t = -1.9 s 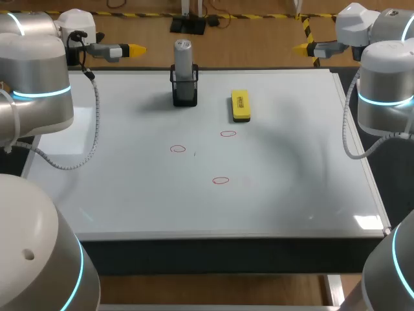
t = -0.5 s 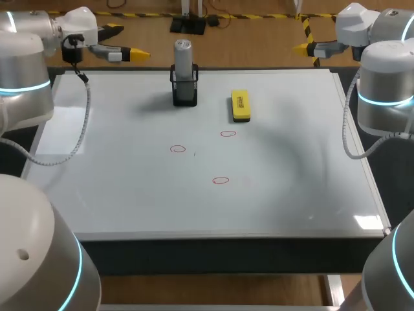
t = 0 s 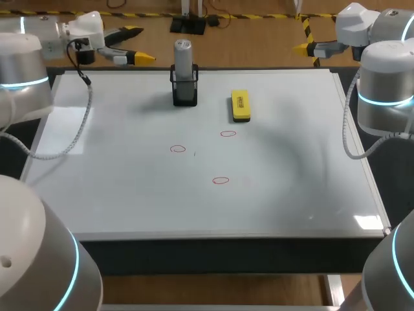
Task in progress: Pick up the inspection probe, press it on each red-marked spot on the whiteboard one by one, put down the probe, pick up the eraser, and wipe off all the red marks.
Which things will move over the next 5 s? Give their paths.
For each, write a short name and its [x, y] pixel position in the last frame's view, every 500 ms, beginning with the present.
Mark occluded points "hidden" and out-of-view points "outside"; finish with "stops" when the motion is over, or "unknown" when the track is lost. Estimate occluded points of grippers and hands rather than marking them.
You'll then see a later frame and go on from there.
gray inspection probe: [184, 71] [184, 71] [184, 71] [184, 71] [184, 71] [184, 71] [184, 69] [183, 61] [182, 49] [172, 42] [151, 52]
robot's left gripper: [147, 42] [165, 48] [181, 50] [192, 50] [192, 52] [192, 55] [191, 52] [191, 43] [190, 31] [181, 22] [156, 33]

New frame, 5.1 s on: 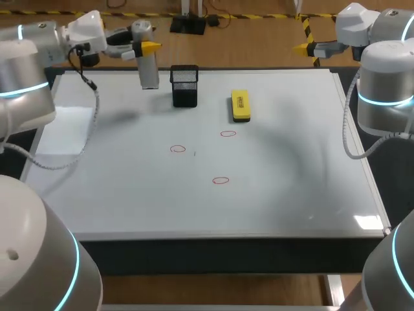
gray inspection probe: [146, 55] [134, 64] [123, 73] stops
robot's left gripper: [152, 36] [136, 52] [126, 56] stops
robot's right gripper: [314, 35] [314, 35] [314, 35] [314, 35] [306, 38] [292, 45] [278, 60] [265, 75] [260, 78] [257, 84] [248, 98]

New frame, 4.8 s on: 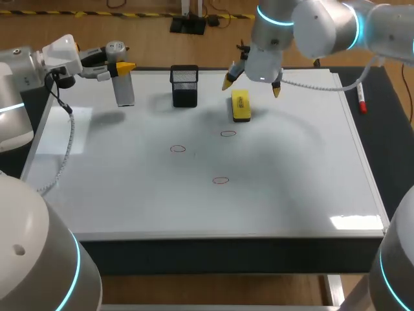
gray inspection probe: [120, 75] [120, 75] [120, 75] [120, 75] [120, 75] [120, 75] [120, 75] [120, 75] [128, 75] [146, 80] [161, 92]
yellow whiteboard eraser: [241, 106] [241, 106] [241, 106] [241, 105] [249, 103] [276, 101] [294, 101] [305, 104] [312, 106] stops
robot's left gripper: [126, 56] [126, 56] [126, 56] [126, 56] [126, 56] [126, 56] [126, 56] [126, 56] [129, 55] [155, 62] [170, 79]
robot's right gripper: [250, 94] [244, 101] [244, 106] [244, 106] [245, 100] [272, 98] [304, 103] [314, 105] stops

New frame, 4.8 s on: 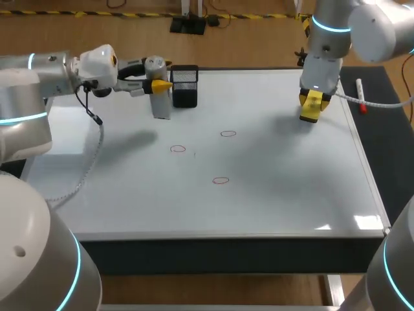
gray inspection probe: [158, 87] [164, 98] [169, 109] [174, 119] [175, 121] [175, 122] [175, 122] [168, 116] [150, 103] [129, 101] [109, 99]
robot's left gripper: [166, 71] [174, 90] [177, 96] [181, 101] [182, 104] [182, 107] [183, 106] [182, 101] [154, 82] [118, 76] [105, 79]

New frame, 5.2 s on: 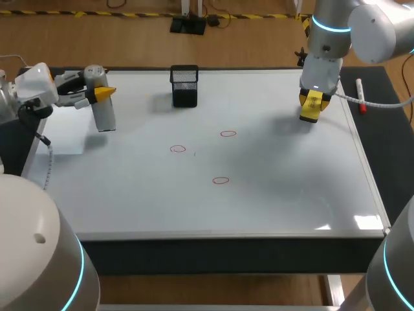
yellow whiteboard eraser: [312, 106] [286, 110] [240, 123] [198, 134] [174, 139] [163, 144] [162, 147] [169, 145] [183, 144] [190, 143] [208, 121]
robot's right gripper: [314, 105] [287, 109] [240, 122] [198, 132] [171, 136] [162, 143] [162, 145] [171, 143] [185, 142] [191, 140] [209, 119]

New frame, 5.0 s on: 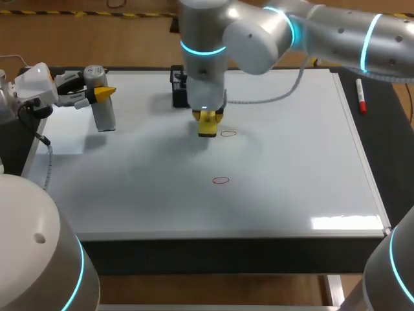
gray inspection probe: [100, 98] [100, 98] [100, 98] [100, 98] [105, 98] [112, 98] [132, 101] [173, 106] [205, 105] [220, 105] [227, 105]
yellow whiteboard eraser: [208, 121] [249, 109] [285, 104] [300, 104] stops
robot's left gripper: [105, 79] [105, 79] [105, 79] [105, 79] [105, 79] [106, 79] [137, 82] [180, 88] [214, 87] [233, 87] [236, 87]
robot's right gripper: [209, 119] [250, 105] [289, 102] [305, 102] stops

